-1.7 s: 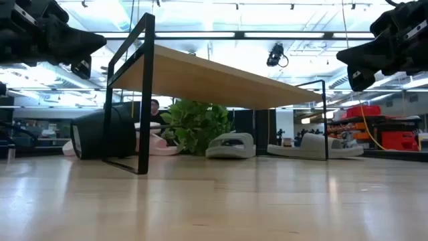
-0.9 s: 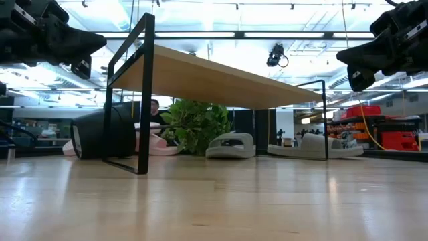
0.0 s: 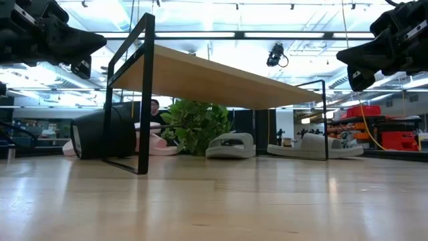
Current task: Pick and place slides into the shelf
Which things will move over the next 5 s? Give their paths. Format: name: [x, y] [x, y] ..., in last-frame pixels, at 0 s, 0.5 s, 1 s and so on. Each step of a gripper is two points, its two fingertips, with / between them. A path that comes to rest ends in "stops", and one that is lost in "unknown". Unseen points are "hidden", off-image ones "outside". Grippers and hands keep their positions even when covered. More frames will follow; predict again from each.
robot's left gripper: [104, 42]/[102, 40] [105, 42]/[102, 40] [104, 42]/[103, 40] [104, 42]/[103, 40] [105, 42]/[102, 40] [104, 42]/[102, 40] [104, 42]/[103, 40] [109, 45]/[108, 42] [106, 16]/[105, 13] [111, 15]/[111, 13] [122, 33]/[122, 31]
robot's right gripper: [340, 56]/[338, 57] [340, 56]/[338, 57] [340, 56]/[338, 57] [340, 56]/[338, 57] [340, 56]/[338, 57] [340, 56]/[338, 57] [337, 49]/[335, 51] [341, 29]/[341, 33] [346, 32]/[348, 40] [340, 48]/[344, 54] [346, 61]/[352, 65]

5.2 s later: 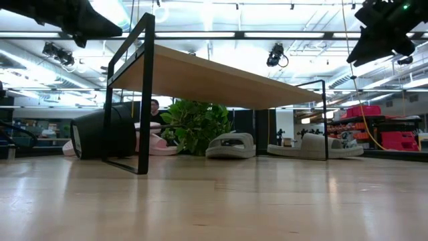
grey slide sandal: [315, 147] [315, 147] [315, 147] [315, 147] [315, 147] [315, 147] [315, 147] [315, 147] [312, 145] [308, 133] [301, 86]
robot's left gripper: [122, 34]/[122, 32] [121, 39]/[121, 38] [121, 41]/[121, 40] [121, 42]/[121, 40] [119, 46]/[119, 45] [119, 47]/[119, 46] [118, 48]/[119, 47] [117, 51]/[117, 50] stops
robot's right gripper: [346, 63]/[353, 67] [344, 71]/[350, 73] [347, 86]/[356, 89] [347, 110]/[356, 113] [346, 121]/[356, 125] [348, 139]/[364, 144] [354, 147]/[374, 151] [348, 155]/[367, 161] [350, 155]/[351, 155] [341, 128]/[343, 129] [333, 79]/[334, 80]

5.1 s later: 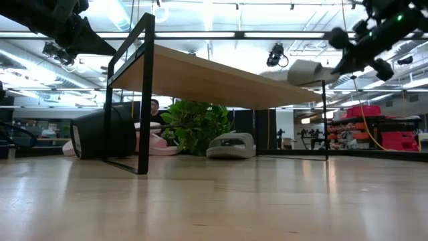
grey slide sandal: [299, 74] [292, 52] [287, 51] [282, 50] [276, 50] [275, 55] [282, 62] [287, 67] [290, 70] [293, 74] [296, 77]
robot's right gripper: [330, 72]/[331, 73] [328, 50]/[329, 51] [325, 41]/[327, 42] [307, 43]/[309, 44] [307, 32]/[309, 33] [306, 42]/[308, 42] [316, 52]/[318, 53] [319, 54]/[323, 55] [323, 66]/[329, 67] [315, 67]/[331, 69] [313, 71]/[334, 73]

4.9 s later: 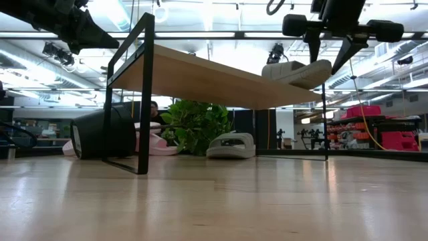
robot's left gripper: [119, 46]/[119, 45] [119, 46]/[119, 45] [119, 47]/[119, 46] [132, 31]/[132, 30] [152, 54]/[153, 53] [154, 51]/[155, 49] [158, 31]/[159, 28] stops
robot's right gripper: [314, 71]/[333, 73] [312, 71]/[335, 73] [314, 62]/[338, 65] [319, 34]/[336, 38] [333, 28]/[347, 32] [340, 29]/[350, 34] [325, 41]/[333, 41] [278, 51]/[284, 57] [261, 75]/[267, 84] [262, 80]/[269, 85] [261, 92]/[269, 98]

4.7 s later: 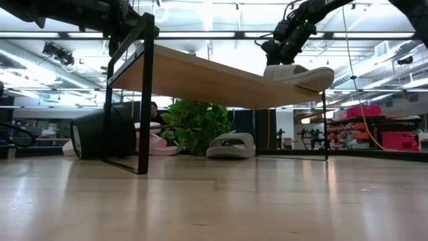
robot's right gripper: [263, 79]/[270, 85] [261, 103]/[268, 110] [259, 117]/[266, 125] [260, 116]/[265, 125] [262, 122]/[267, 131] [257, 121]/[260, 130] [255, 125]/[259, 132] [255, 125]/[258, 133] [259, 134]/[262, 141] [257, 136]/[259, 142] [254, 134]/[256, 141]

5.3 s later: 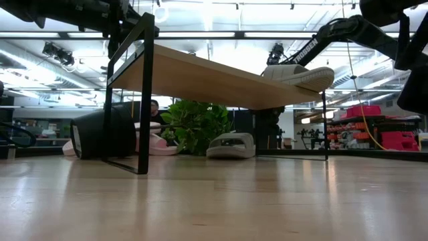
robot's right gripper: [254, 134]/[256, 141] [252, 134]/[254, 141] [258, 147]/[260, 152] [254, 147]/[256, 152] [253, 147]/[256, 152] [254, 145]/[257, 150] [250, 144]/[253, 148] [246, 143]/[248, 147] stops

